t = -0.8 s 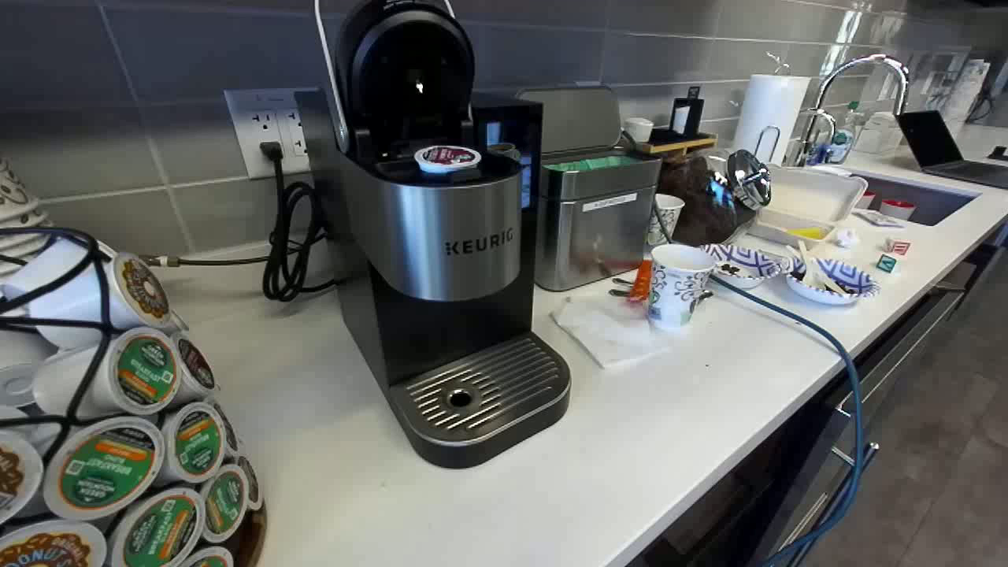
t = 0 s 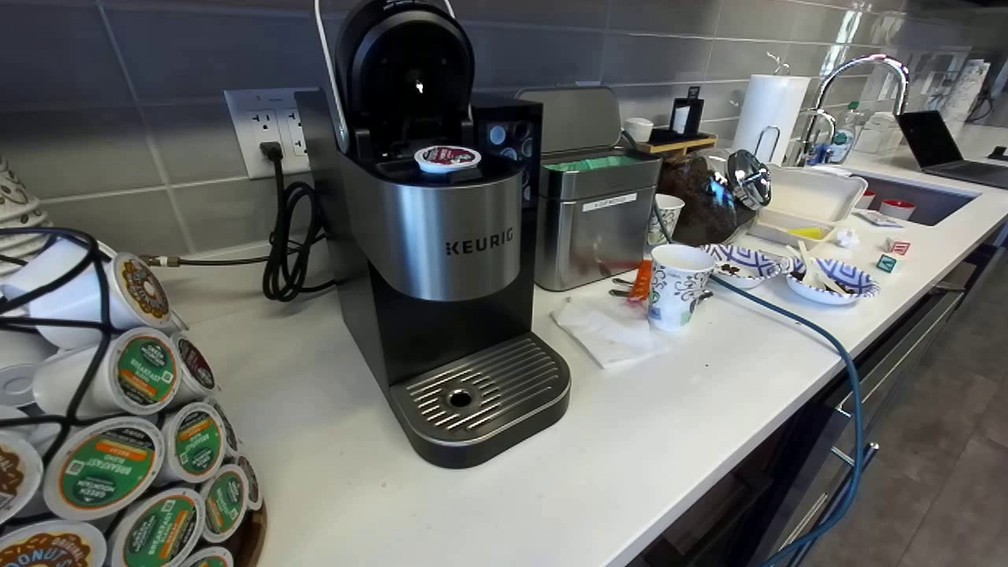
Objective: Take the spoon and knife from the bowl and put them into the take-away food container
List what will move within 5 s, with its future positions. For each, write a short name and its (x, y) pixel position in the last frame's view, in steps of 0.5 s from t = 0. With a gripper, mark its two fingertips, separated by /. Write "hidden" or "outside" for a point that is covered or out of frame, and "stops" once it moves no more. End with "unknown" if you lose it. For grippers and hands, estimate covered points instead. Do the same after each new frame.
black robot gripper: outside outside outside outside (964, 178)/(986, 189) (889, 202)/(929, 210) (839, 230)/(884, 234) (814, 256)/(855, 256) (795, 276)/(833, 273) (795, 277)/(826, 273) (805, 268)/(811, 268)

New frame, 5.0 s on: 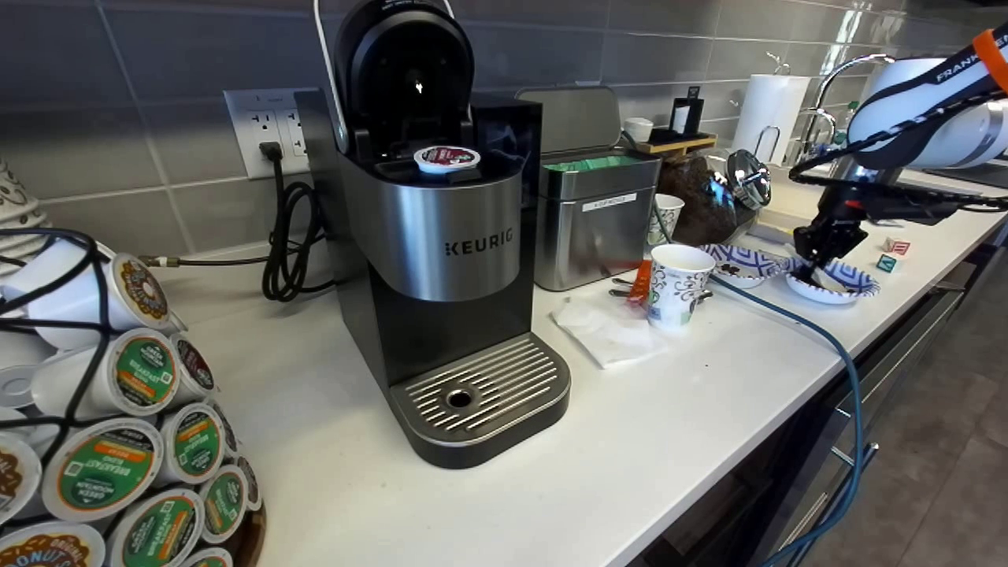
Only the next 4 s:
cream plastic spoon: (819, 271) (825, 258) (889, 214) (923, 188) (880, 182) (838, 186) (818, 199) (803, 203) (800, 203)
cream plastic knife: (814, 269) (822, 259) (886, 214) (920, 188) (877, 182) (835, 186) (814, 199) (800, 204) (797, 205)
black robot gripper: (805, 268)/(811, 268) (805, 256)/(811, 257) (868, 210)/(874, 212) (901, 183)/(908, 185) (861, 177)/(866, 178) (820, 181)/(824, 183) (799, 197)/(804, 198) (786, 194)/(792, 196) (783, 173)/(791, 178)

